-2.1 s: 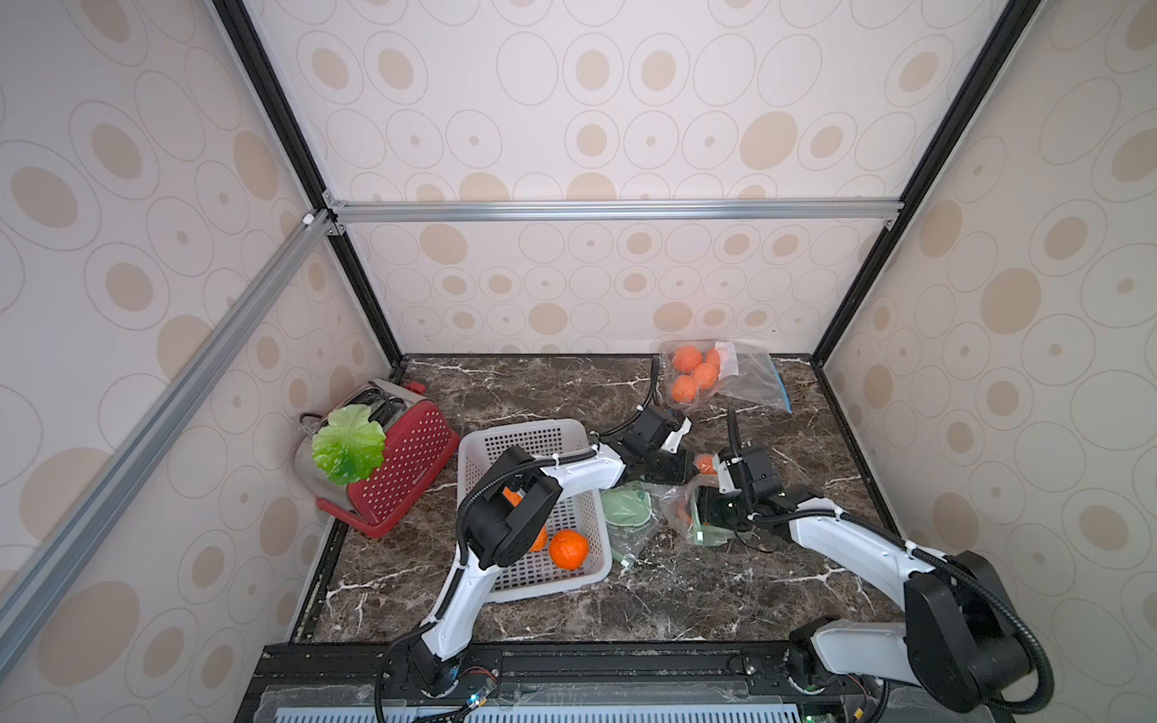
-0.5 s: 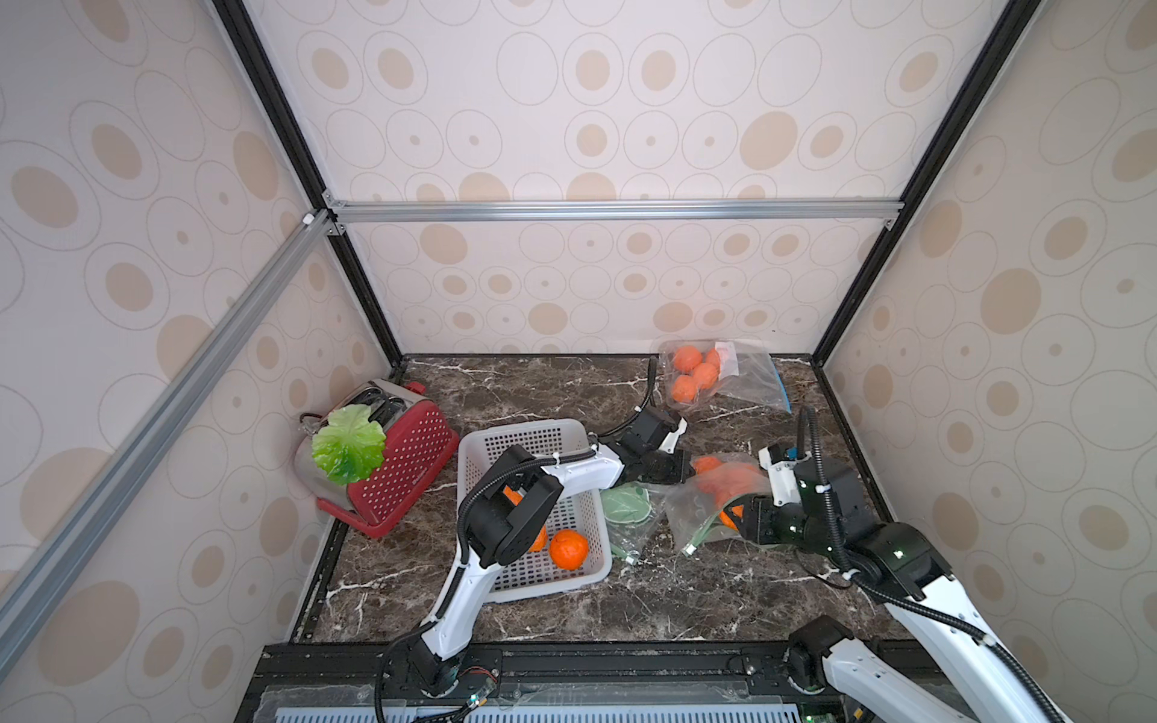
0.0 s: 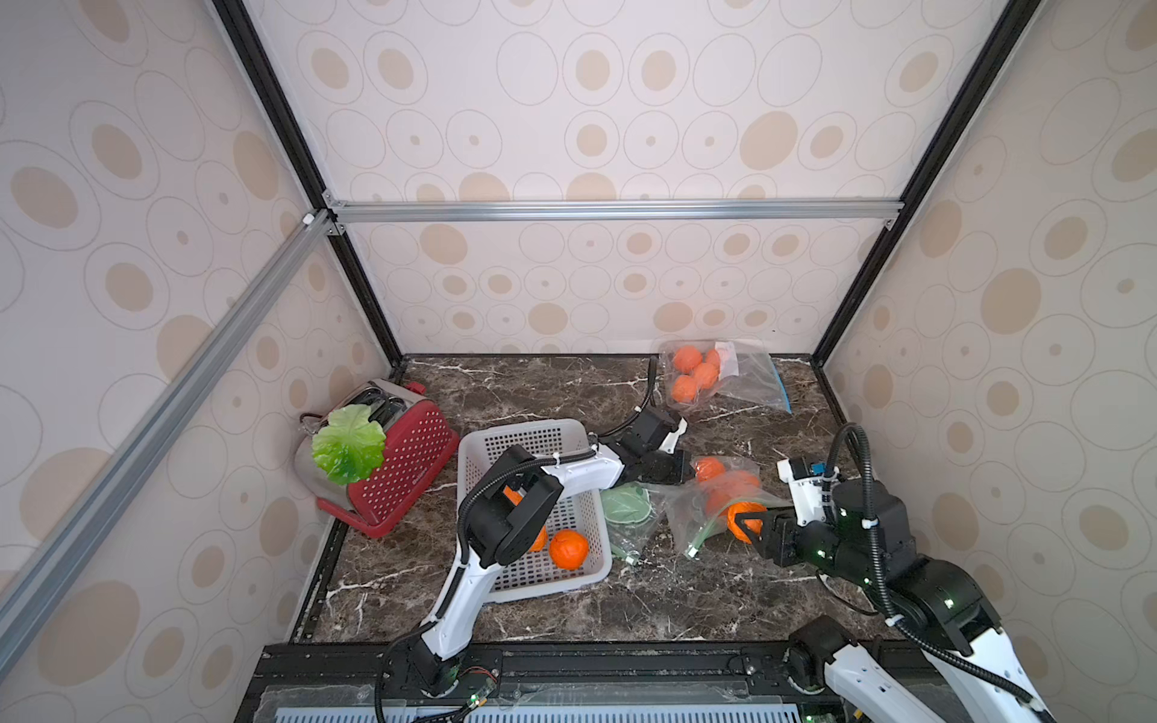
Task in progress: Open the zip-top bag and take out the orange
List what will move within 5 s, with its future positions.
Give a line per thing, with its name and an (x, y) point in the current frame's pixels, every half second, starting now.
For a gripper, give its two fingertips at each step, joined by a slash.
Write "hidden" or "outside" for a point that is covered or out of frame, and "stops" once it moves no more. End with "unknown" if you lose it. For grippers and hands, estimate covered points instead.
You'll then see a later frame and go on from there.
clear zip-top bag with green seal: (720, 504) (720, 513) (713, 510) (707, 509) (702, 508) (695, 506) (689, 504) (685, 501) (685, 497) (684, 484) (685, 469)
orange: (745, 521) (660, 515) (613, 520) (577, 519) (564, 513) hidden hidden hidden hidden hidden hidden
orange: (720, 493) hidden hidden (718, 502) (713, 499) (701, 495) (692, 490) (689, 484) (691, 484) (688, 469) hidden
orange: (741, 484) (741, 484) (738, 484) (736, 484) (732, 482) (723, 474) (712, 466) (709, 461) (709, 461) (704, 450) (699, 438)
orange: (709, 470) (709, 475) (706, 471) (705, 468) (703, 465) (696, 457) (685, 450) (682, 446) (682, 446) (679, 442) (679, 436)
robot's left gripper: (693, 474)/(694, 474) (695, 474)/(695, 474) (694, 470)/(695, 470) (687, 467)/(688, 467) (689, 465)/(690, 465) (689, 449)/(689, 449) (672, 441)/(673, 441) stops
robot's right gripper: (738, 514)/(761, 510) (658, 513)/(668, 504) (582, 530)/(595, 515) (571, 527)/(594, 505) (619, 508)/(646, 486) (729, 532)/(742, 528) (730, 548)/(740, 546) (713, 571)/(725, 570) (712, 537)/(724, 538) (689, 504)/(718, 509) (674, 476)/(712, 484)

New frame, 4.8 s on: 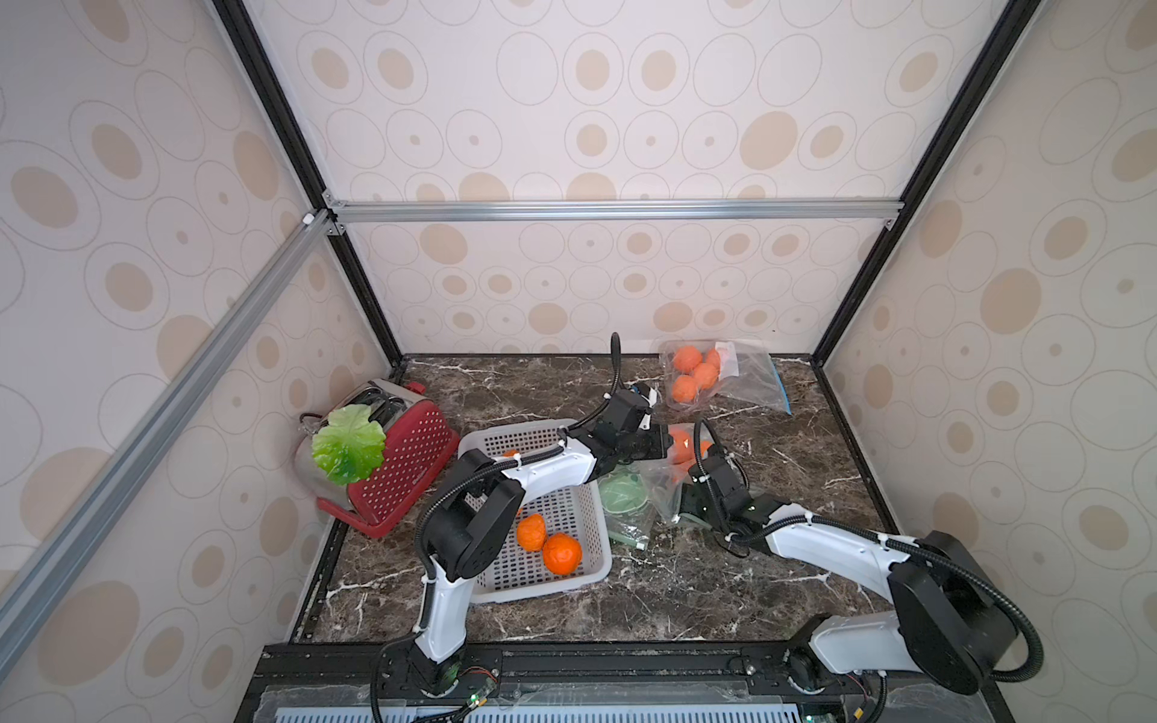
orange: (687, 459) hidden hidden (685, 489) (656, 503) (625, 515) (585, 512) (551, 507) (532, 502) stops
robot's right gripper: (676, 492)/(712, 499) (674, 467)/(708, 477) (675, 469)/(700, 475) (691, 490)/(717, 492) (704, 509)/(727, 503) (605, 534)/(619, 519) (562, 533)/(582, 515) (574, 523)/(601, 497) (679, 512)/(692, 504) (734, 533)/(742, 532) (704, 510)/(716, 510)

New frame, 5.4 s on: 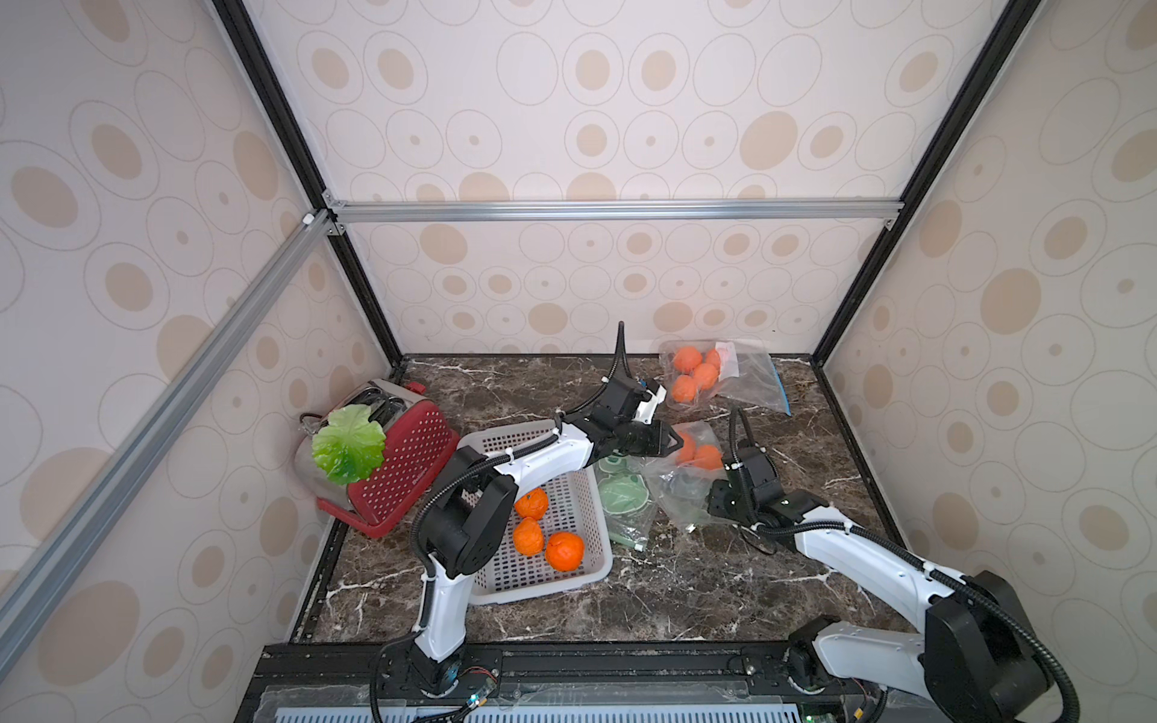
orange: (707, 459) (707, 458) (706, 458) (703, 463) (706, 476) (712, 492) hidden hidden (705, 489) hidden hidden
orange: (682, 446) (679, 446) (682, 449) (691, 443) (699, 449) (701, 465) (696, 466) (691, 462) stops
robot's left gripper: (670, 443)/(682, 443) (653, 414)/(679, 419) (667, 439)/(690, 444) (690, 437)/(690, 437) (715, 423)/(716, 424) (701, 442)/(701, 442) (694, 446)/(695, 447) (690, 453)/(690, 453) (679, 449)/(680, 450) stops
robot's right gripper: (714, 491)/(727, 494) (725, 502)/(737, 504) (723, 506)/(737, 508) (717, 510)/(733, 512) (721, 512)/(740, 515) (714, 508)/(748, 513) (700, 487)/(738, 493) (703, 489)/(727, 492) (709, 488)/(731, 489) (692, 485)/(725, 486) (690, 481)/(710, 482)

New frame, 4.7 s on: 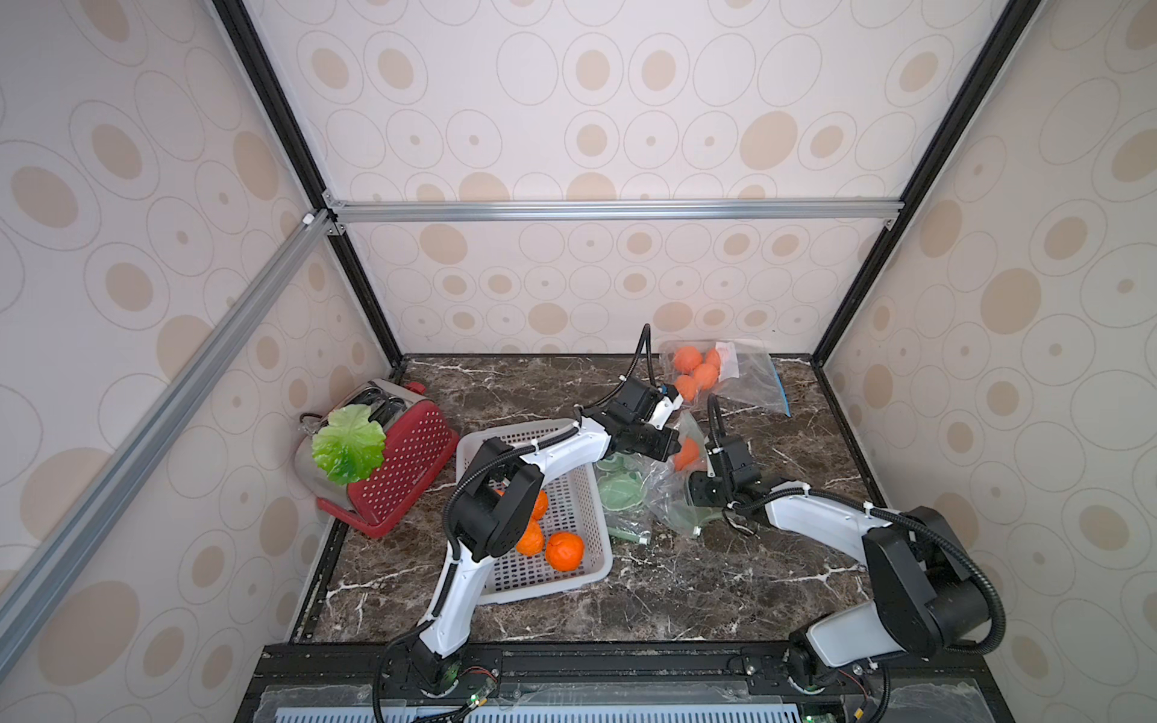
clear zip-top bag with green seal: (682, 477) (686, 482) (691, 487) (699, 489) (704, 492) (707, 494) (709, 495) (696, 500) (687, 502) stops
orange: hidden hidden (709, 488) (730, 503) (726, 513) (638, 512) (577, 505) (564, 497) stops
robot's right gripper: (688, 482)/(716, 483) (695, 474)/(714, 474) (705, 498)/(722, 497) (726, 514)/(743, 511) (741, 528)/(757, 522) (633, 525)/(643, 516) (576, 526)/(599, 509) (642, 495)/(666, 480) (726, 535)/(742, 532) (732, 538)/(742, 537) (748, 547)/(759, 547)

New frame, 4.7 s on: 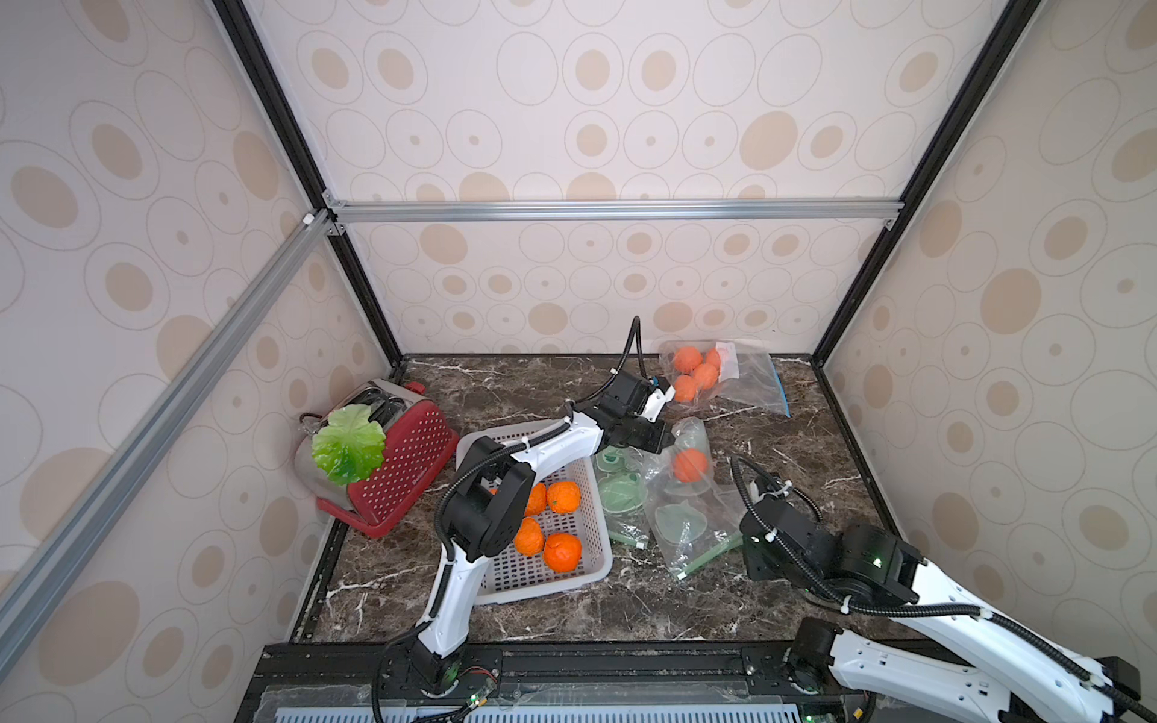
clear zip-top bag with green seal: (689, 502) (682, 501) (679, 496) (681, 490) (677, 485) (679, 491) (685, 500) (682, 488) stops
robot's left gripper: (672, 440)/(673, 440) (671, 440)/(672, 440) (681, 437)/(682, 437) (706, 444)/(707, 444) (704, 446)/(705, 447) (701, 444)/(702, 444) (700, 449)/(701, 449) (696, 444)/(696, 444) (679, 443)/(680, 443) (680, 447)/(681, 447) (701, 428)/(701, 428)
robot's right gripper: (744, 542)/(755, 541) (728, 543)/(739, 542) (698, 510)/(722, 512) (689, 515)/(721, 517) (679, 526)/(714, 524) (687, 515)/(720, 510) (702, 513)/(726, 512) (681, 500)/(702, 499) (679, 466)/(706, 470) (669, 468)/(695, 470) (688, 503)/(715, 498)

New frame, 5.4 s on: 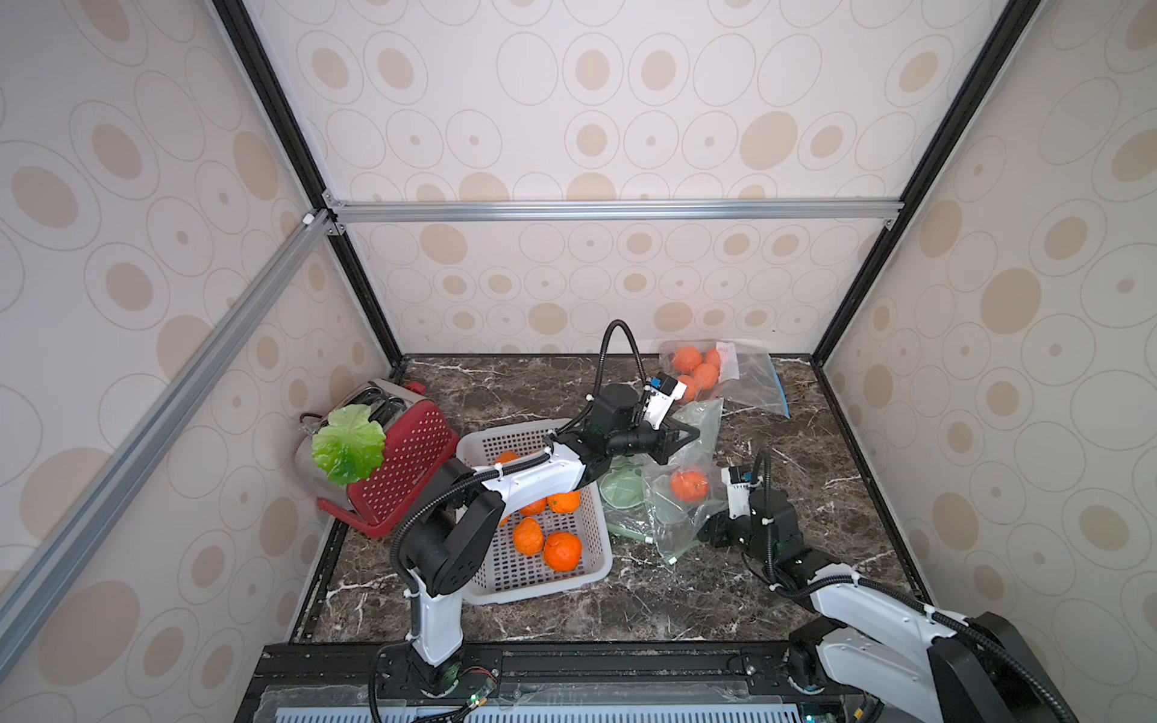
clear zip-top bag with green seal: (685, 483) (687, 483) (685, 483) (692, 481) (701, 483) (703, 487) (705, 492) (705, 492) (708, 493) (735, 502) (792, 517)
clear bag with green print: (625, 486) (627, 486) (627, 486) (626, 485) (626, 481) (627, 475) (627, 471) (627, 470) (628, 470) (638, 472) (676, 475)
orange: (689, 484) hidden hidden (718, 506) (728, 505) (679, 487) (571, 488) (505, 518) (499, 537) stops
robot's left gripper: (698, 433)/(699, 433) (697, 440)/(698, 440) (695, 442)/(696, 443) (668, 433)/(669, 433) (668, 423)/(669, 423) (658, 390)/(678, 396) (531, 373)/(571, 378) (471, 385)/(518, 383) (490, 388)/(536, 388) (528, 390)/(568, 395) (539, 393)/(577, 399)
robot's right gripper: (692, 506)/(720, 502) (687, 504)/(719, 501) (682, 508)/(706, 506) (702, 500)/(728, 497) (729, 505)/(753, 496) (685, 475)/(703, 468) (543, 487)/(561, 473) (483, 527)/(502, 505) (521, 519)/(544, 491) (621, 450)/(645, 448) (691, 441)/(725, 449)

